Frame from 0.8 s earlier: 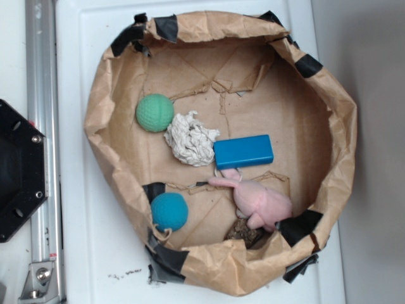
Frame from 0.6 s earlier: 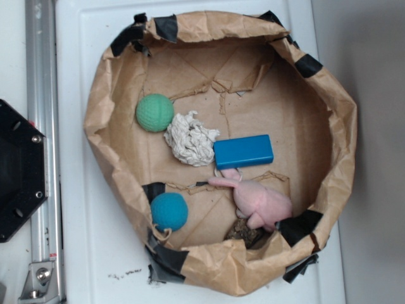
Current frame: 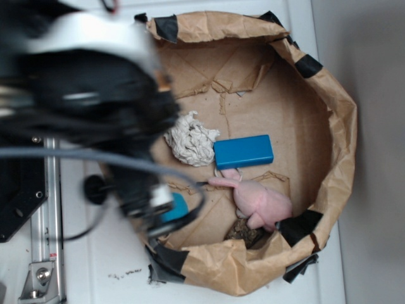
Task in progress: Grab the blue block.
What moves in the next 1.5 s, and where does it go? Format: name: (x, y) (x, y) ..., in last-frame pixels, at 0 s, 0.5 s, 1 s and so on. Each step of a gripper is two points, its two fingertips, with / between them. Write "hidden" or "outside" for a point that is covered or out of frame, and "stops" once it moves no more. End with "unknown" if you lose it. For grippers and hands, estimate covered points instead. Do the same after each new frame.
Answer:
blue rectangular block: (244, 152) (244, 151) (243, 148) (242, 144)
pink plush bunny: (257, 201) (257, 202) (259, 206) (260, 209)
robot's right gripper: (117, 112)/(140, 193) (209, 101)/(239, 154) (242, 128)/(262, 180) (251, 150)/(265, 194)

